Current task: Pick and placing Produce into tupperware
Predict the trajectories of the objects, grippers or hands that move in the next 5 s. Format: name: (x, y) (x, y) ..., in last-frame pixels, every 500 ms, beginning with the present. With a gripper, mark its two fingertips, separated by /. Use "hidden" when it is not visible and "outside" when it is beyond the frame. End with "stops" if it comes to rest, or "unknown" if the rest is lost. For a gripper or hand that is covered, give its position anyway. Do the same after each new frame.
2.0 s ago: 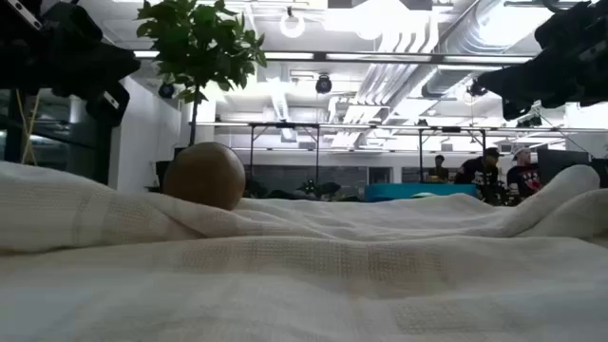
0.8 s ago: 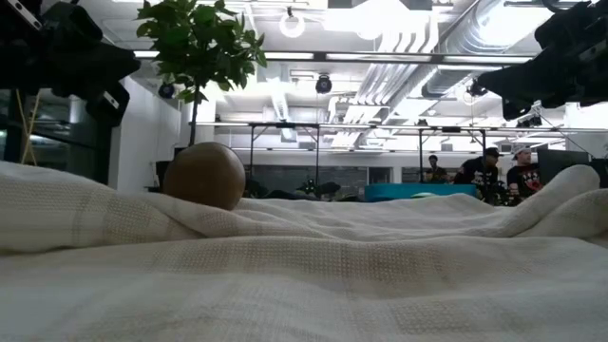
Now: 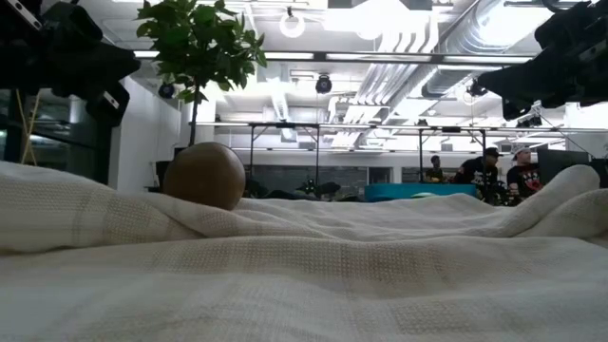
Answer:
robot's left gripper: (139, 42)/(135, 36) (138, 42)/(136, 35) (137, 42)/(138, 36) (137, 43)/(138, 37) (140, 44)/(140, 38) (140, 44)/(140, 38) (131, 37)/(132, 30) (130, 34)/(130, 27) stops
robot's right gripper: (477, 84)/(477, 84) (477, 84)/(477, 84) (477, 77)/(477, 77) (482, 16)/(482, 16) (480, 15)/(481, 18) (480, 64)/(501, 74) (512, 142)/(542, 148) (517, 182)/(551, 187) (501, 213)/(545, 215) (506, 222)/(549, 221) (505, 222)/(545, 221)

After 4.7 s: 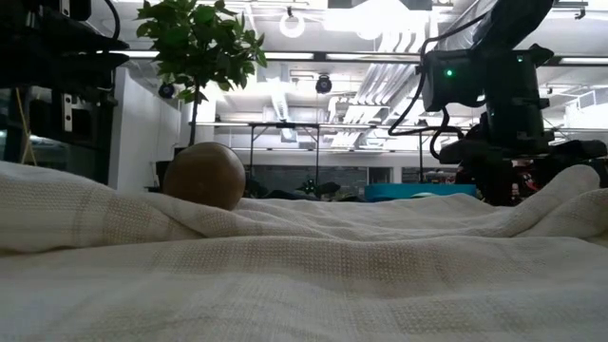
small orange fruit: hidden hidden hidden hidden (510, 199) (474, 166) (431, 133) (421, 130) (420, 134) (420, 142) (422, 164)
robot's left gripper: (127, 31)/(127, 24) (127, 31)/(127, 24) (127, 31)/(127, 24) (127, 31)/(127, 24) (127, 31)/(126, 24) (127, 31)/(126, 24) (127, 31)/(127, 24) (127, 31)/(126, 24) (131, 35)/(131, 28) (135, 40)/(135, 33) (138, 44)/(138, 37)
robot's right gripper: (507, 222)/(548, 222) (503, 222)/(543, 221) (505, 222)/(542, 221) (508, 221)/(540, 221) (496, 207)/(525, 208) (456, 167)/(482, 170) (410, 125)/(433, 133) (403, 125)/(424, 131) (409, 132)/(427, 137) (410, 135)/(425, 140) (408, 169)/(422, 173)

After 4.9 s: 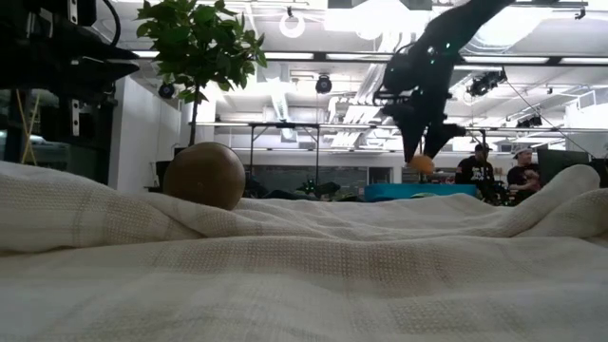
robot's left gripper: (138, 44)/(138, 37) (138, 43)/(138, 37) (138, 43)/(138, 37) (138, 43)/(138, 37) (138, 43)/(138, 37) (138, 43)/(138, 37) (138, 43)/(138, 36) (137, 42)/(136, 35) (131, 36)/(130, 28) (120, 24)/(119, 16) (113, 18)/(112, 10)
robot's right gripper: (409, 163)/(423, 167) (405, 187)/(419, 189) (404, 200)/(419, 202) (402, 203)/(417, 205) (403, 203)/(418, 205) (400, 202)/(418, 205) (382, 177)/(399, 182) (389, 153)/(407, 158) (378, 145)/(396, 151) (395, 154)/(416, 156) (398, 170)/(422, 172)

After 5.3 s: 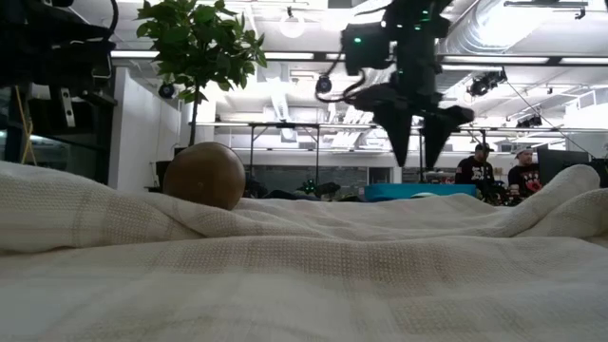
green and orange produce piece: (428, 207) (428, 207) (428, 207) (428, 207) (429, 207) (431, 207) (415, 189) (395, 161) (398, 156) (405, 159) (411, 163)
robot's left gripper: (111, 16)/(110, 8) (110, 15)/(109, 7) (110, 15)/(109, 7) (110, 15)/(109, 7) (110, 15)/(109, 7) (110, 15)/(109, 7) (110, 15)/(109, 7) (110, 15)/(109, 7) (110, 15)/(109, 7) (116, 20)/(115, 12) (131, 35)/(131, 28)
robot's right gripper: (404, 166)/(430, 169) (405, 169)/(433, 174) (409, 195)/(436, 198) (409, 213)/(437, 215) (416, 216)/(443, 217) (418, 216)/(441, 217) (393, 193)/(415, 198) (376, 163)/(396, 168) (380, 156)/(398, 160) (390, 161)/(407, 165) (398, 164)/(410, 168)

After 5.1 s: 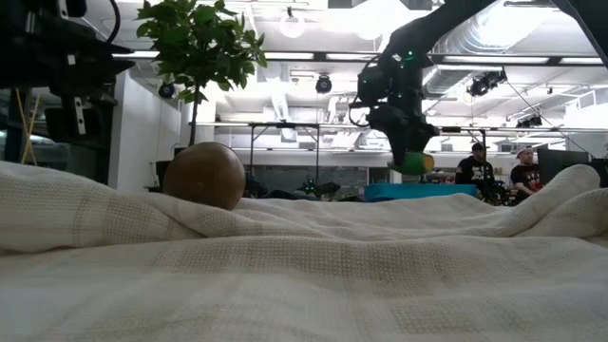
green and orange produce piece: (412, 163) (415, 178) (414, 184) hidden hidden hidden hidden hidden hidden hidden hidden
robot's left gripper: (134, 38)/(133, 31) (138, 44)/(138, 37) (138, 44)/(137, 37) (138, 44)/(138, 37) (138, 43)/(138, 36) (138, 44)/(137, 36) (138, 43)/(137, 36) (133, 37)/(132, 30) (126, 30)/(124, 22) (120, 24)/(119, 16) (120, 24)/(118, 16)
robot's right gripper: (400, 165)/(411, 168) (403, 182)/(412, 184) (402, 189)/(410, 190) (399, 189)/(409, 190) (400, 188)/(412, 190) (388, 178)/(402, 181) (362, 156)/(378, 166) (357, 138)/(371, 149) (381, 118)/(396, 131) (410, 95)/(430, 110) (493, 65)/(512, 82)

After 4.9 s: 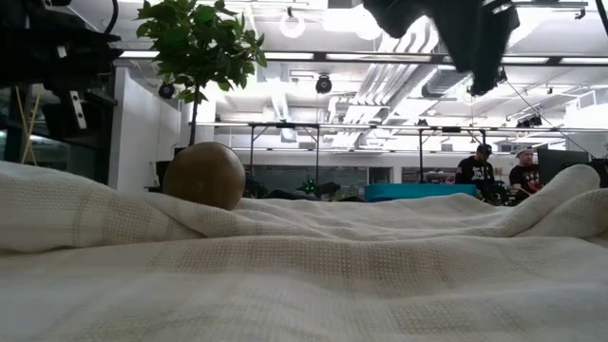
robot's left gripper: (120, 24)/(118, 16) (120, 24)/(118, 16) (120, 24)/(119, 16) (120, 24)/(118, 16) (111, 15)/(109, 7) (104, 10)/(101, 1) (92, 0)/outside outside stops
robot's right gripper: (470, 72)/(490, 89) outside outside outside outside (572, 167)/outside (606, 190)/outside outside outside outside outside

